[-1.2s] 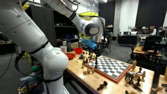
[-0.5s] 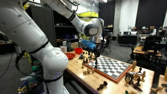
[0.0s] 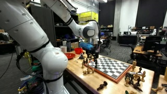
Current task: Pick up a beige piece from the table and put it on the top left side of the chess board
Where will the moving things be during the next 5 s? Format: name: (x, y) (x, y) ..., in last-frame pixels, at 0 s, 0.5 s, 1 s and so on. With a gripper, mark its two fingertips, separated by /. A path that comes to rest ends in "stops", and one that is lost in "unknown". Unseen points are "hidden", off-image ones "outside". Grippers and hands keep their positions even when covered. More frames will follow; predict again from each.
small beige chess piece: (88, 68) (88, 68) (88, 68) (88, 68) (88, 66) (89, 62) (90, 58) (93, 56) (98, 54) (102, 53) (103, 54)
black two-finger gripper: (88, 58)/(95, 62) (87, 61)/(94, 64) (87, 65)/(93, 67) (87, 66)/(91, 68) (88, 65)/(90, 66) (88, 61)/(91, 62) (89, 57)/(91, 58) (92, 55)/(94, 55) (97, 53)/(99, 53) (101, 51)/(104, 52) (102, 53)/(104, 53)

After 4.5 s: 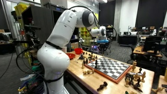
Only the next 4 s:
small beige chess piece: (103, 52) (103, 54) (103, 56) stops
black two-finger gripper: (102, 51)/(104, 51) (102, 53)/(104, 53) (102, 54)/(105, 54) (101, 54)/(105, 55) (100, 54)/(106, 55) (98, 49)/(105, 50) (95, 45)/(102, 46) (93, 46)/(101, 47) (93, 46)/(100, 47)

